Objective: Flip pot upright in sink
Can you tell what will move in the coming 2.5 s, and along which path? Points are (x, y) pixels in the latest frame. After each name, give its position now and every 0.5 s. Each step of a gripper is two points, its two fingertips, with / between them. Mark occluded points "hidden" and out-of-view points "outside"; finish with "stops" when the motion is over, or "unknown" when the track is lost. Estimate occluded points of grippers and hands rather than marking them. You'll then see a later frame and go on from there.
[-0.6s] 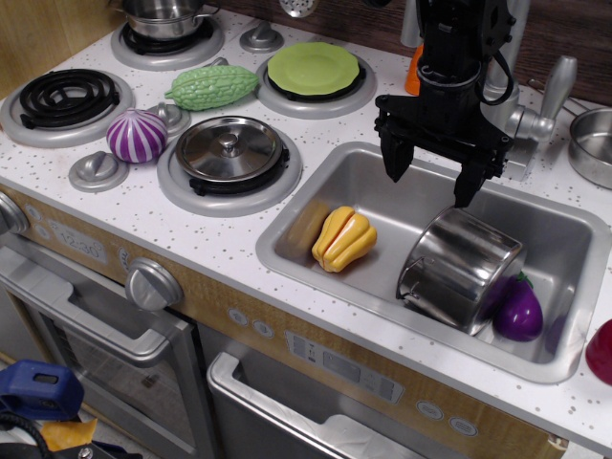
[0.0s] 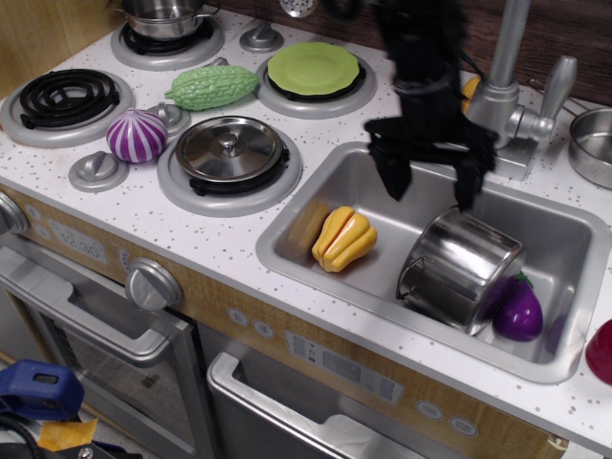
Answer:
steel pot: (460, 271) (459, 272) (454, 279) (451, 282) (427, 278) (440, 275)
black gripper: (396, 199)/(465, 209) (401, 214)/(471, 217) (416, 237)/(495, 240) (434, 251)/(500, 252) (475, 266)/(496, 267) (481, 247)/(496, 250)

